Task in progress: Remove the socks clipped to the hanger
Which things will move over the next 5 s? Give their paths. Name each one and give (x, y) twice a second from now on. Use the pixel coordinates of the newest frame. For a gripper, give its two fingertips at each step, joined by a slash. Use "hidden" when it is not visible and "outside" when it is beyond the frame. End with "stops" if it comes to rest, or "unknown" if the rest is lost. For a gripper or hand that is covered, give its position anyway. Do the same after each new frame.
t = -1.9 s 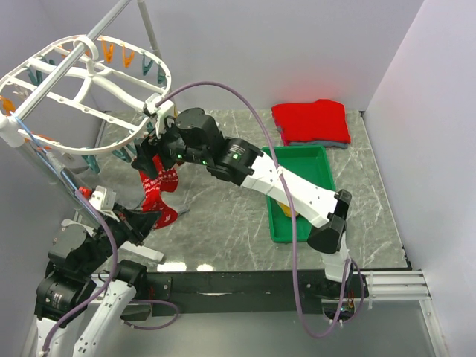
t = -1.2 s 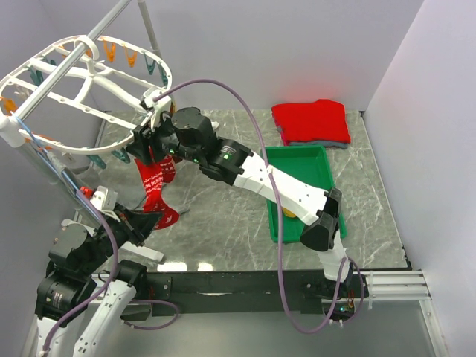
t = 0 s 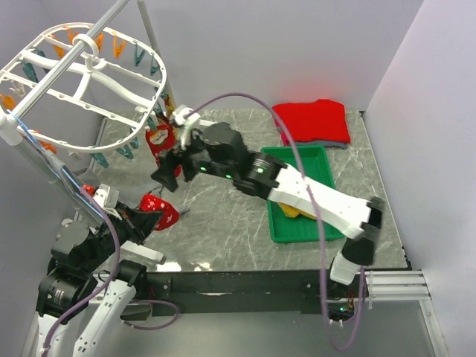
red snowflake sock: (158, 212) (158, 211) (162, 211) (172, 210) (262, 175) (276, 184) (281, 190) stops
striped beige sock: (166, 134) (170, 136) (172, 135) (170, 135) (176, 134) (173, 133) stops
robot's left gripper: (161, 211)/(161, 211) (162, 210)/(162, 210) (164, 213)/(164, 213) (156, 208)/(169, 216) (145, 205)/(159, 212) (142, 204)/(157, 211) (138, 205)/(153, 211) (132, 208)/(148, 213) (131, 204)/(147, 210) (137, 201)/(154, 211) (145, 197)/(160, 213)
robot's right gripper: (151, 175)/(172, 154) (173, 221)/(180, 200) (167, 219)/(169, 213) (178, 211)/(178, 211) (261, 169)/(261, 169) (289, 181)/(304, 182) (246, 165)/(271, 157) (180, 170)/(197, 155) (163, 163)/(176, 151) (163, 161)/(177, 149) (165, 158)/(178, 148)

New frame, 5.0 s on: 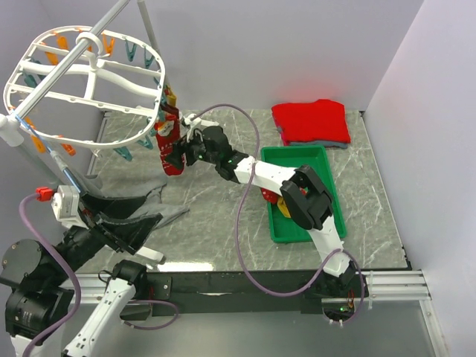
red Santa sock: (170, 144) (173, 152) (180, 153) (181, 162) (175, 170) (169, 178) (167, 181) (170, 184) (170, 184) (175, 203) (176, 231)
striped beige sock: (172, 134) (174, 134) (179, 135) (181, 139) (177, 142) (174, 139) (183, 146) (175, 139) (178, 144) (177, 143) (179, 155)
yellow sock: (173, 115) (174, 115) (179, 116) (183, 122) (186, 128) (176, 121) (183, 128) (177, 127) (181, 130) (179, 129) (186, 142)
white round clip hanger: (84, 87) (84, 87) (91, 91) (96, 93) (93, 92) (87, 92) (88, 91) stops
robot's left gripper: (145, 197)/(160, 212) (157, 181)/(172, 193) (159, 174)/(177, 184) (163, 187)/(181, 196) (175, 196)/(175, 196) (174, 202)/(174, 202) (175, 207)/(175, 207) stops
robot's right gripper: (165, 158)/(178, 148) (174, 164)/(174, 164) (176, 161)/(176, 161) (179, 172)/(179, 172) (173, 182)/(174, 180) (162, 159)/(175, 143) (156, 150)/(166, 137) (149, 138)/(156, 125) (146, 135)/(151, 125) (146, 129)/(147, 125) (147, 130)/(149, 127)

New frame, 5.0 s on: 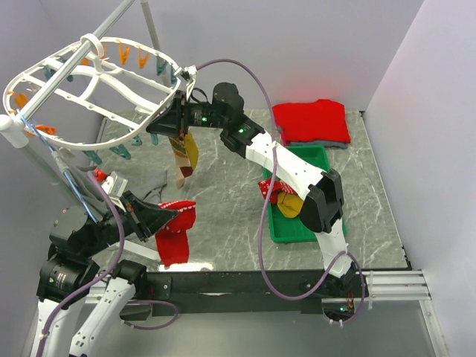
red Santa sock: (176, 232) (178, 213) (178, 213) (177, 211) (187, 207) (244, 190) (294, 176) (297, 176) stops
striped beige sock: (180, 156) (167, 129) (180, 138) (177, 137) (175, 135) stops
yellow sock: (187, 144) (170, 115) (176, 116) stops
white round clip hanger: (91, 93) (83, 88) stops
robot's left gripper: (176, 210)/(176, 210) (176, 210)/(176, 210) (177, 210)/(177, 210) (177, 209)/(177, 209) (172, 204)/(181, 212) (159, 198)/(173, 206) (158, 197)/(172, 206) (156, 197)/(170, 205) (152, 197)/(167, 205) stops
robot's right gripper: (147, 129)/(148, 127) (160, 153)/(171, 141) (194, 191)/(198, 170) (187, 211)/(187, 196) (187, 196)/(187, 196) (274, 162)/(274, 162) (299, 176)/(311, 178) (259, 158)/(284, 155) (191, 148)/(207, 139) (174, 148)/(187, 138) (178, 143)/(184, 139)

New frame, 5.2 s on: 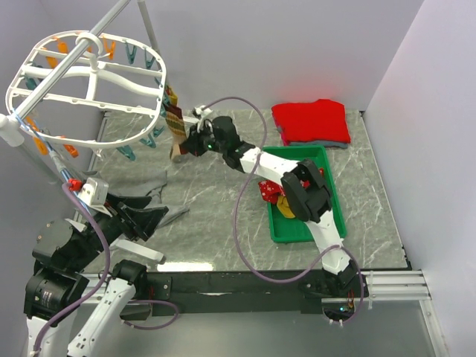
striped beige sock: (176, 132) (181, 149) (187, 165) (181, 173) (180, 172) (176, 176) (169, 187) (169, 189) (169, 190) (172, 202) (176, 222)
yellow sock: (175, 114) (179, 119) (183, 125) (179, 136) (187, 130) (180, 138) (178, 145) (176, 142) (178, 140) (174, 140) (178, 147)
white round clip hanger: (86, 89) (88, 90) (90, 92) (101, 89) (100, 89) (105, 90) (100, 87) stops
robot's left gripper: (151, 197)/(166, 207) (153, 196)/(171, 207) (163, 197)/(180, 209) (169, 201)/(184, 216) (169, 202)/(185, 218) (179, 210)/(179, 211) (177, 215)/(177, 215) stops
robot's right gripper: (181, 146)/(181, 146) (179, 156)/(179, 156) (188, 183)/(188, 183) (184, 193)/(184, 193) (185, 194)/(185, 194) (181, 198)/(181, 197) (157, 166)/(171, 146) (138, 156)/(154, 135) (137, 145)/(152, 124) (135, 136)/(141, 128) (136, 133)/(139, 128)

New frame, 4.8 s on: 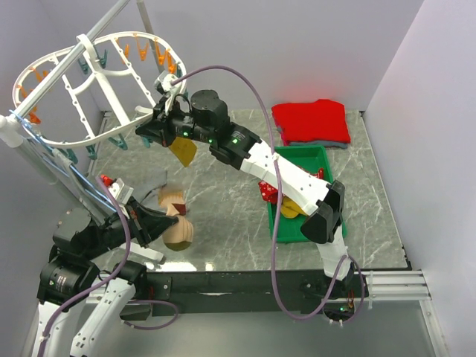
striped beige sock: (175, 217) (178, 228) (178, 227) (177, 227) (177, 227) (188, 209) (267, 173) (287, 178) (287, 182) stops
yellow sock: (180, 143) (175, 151) (178, 132) (181, 135) (179, 143) (183, 131) (183, 136) (182, 133) (183, 133) (177, 132) (165, 149)
robot's left gripper: (176, 217)/(176, 217) (177, 217)/(177, 217) (176, 217)/(176, 217) (176, 217)/(176, 217) (177, 216)/(177, 216) (169, 208)/(181, 219) (163, 204)/(176, 214) (162, 203)/(176, 213) (158, 202)/(173, 211) stops
robot's right gripper: (137, 130)/(137, 130) (135, 150)/(151, 131) (166, 168)/(181, 147) (190, 224)/(194, 201) (180, 232)/(180, 216) (188, 206)/(188, 206) (276, 159)/(276, 159) (272, 166)/(297, 164) (202, 142)/(218, 130) (174, 142)/(185, 126) (175, 161)/(175, 161)

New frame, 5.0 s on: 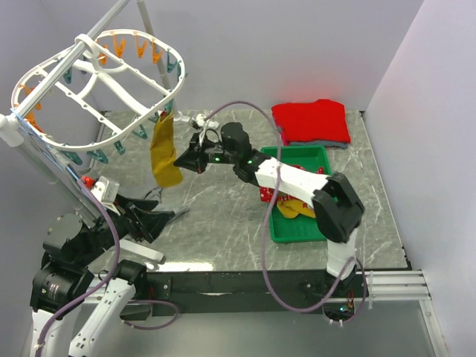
yellow sock: (164, 150) (174, 158) (170, 168) (165, 176) (162, 181) (158, 181) (159, 182) (161, 186) (162, 188) stops
robot's left gripper: (157, 202)/(173, 211) (154, 198)/(173, 207) (153, 189)/(173, 192) (170, 195)/(170, 195) (169, 200)/(169, 200) (169, 202)/(169, 202) (170, 204)/(170, 204) (172, 205)/(172, 205) (173, 207)/(173, 207) (175, 210)/(175, 210) (175, 211)/(175, 211)
robot's right gripper: (175, 163)/(175, 163) (176, 165)/(176, 165) (175, 177)/(175, 177) (169, 180)/(169, 179) (153, 150)/(161, 134) (144, 150)/(152, 136) (142, 137)/(150, 131) (137, 146)/(145, 143) (145, 148)/(154, 146) (155, 144)/(166, 143) (156, 166)/(163, 156)

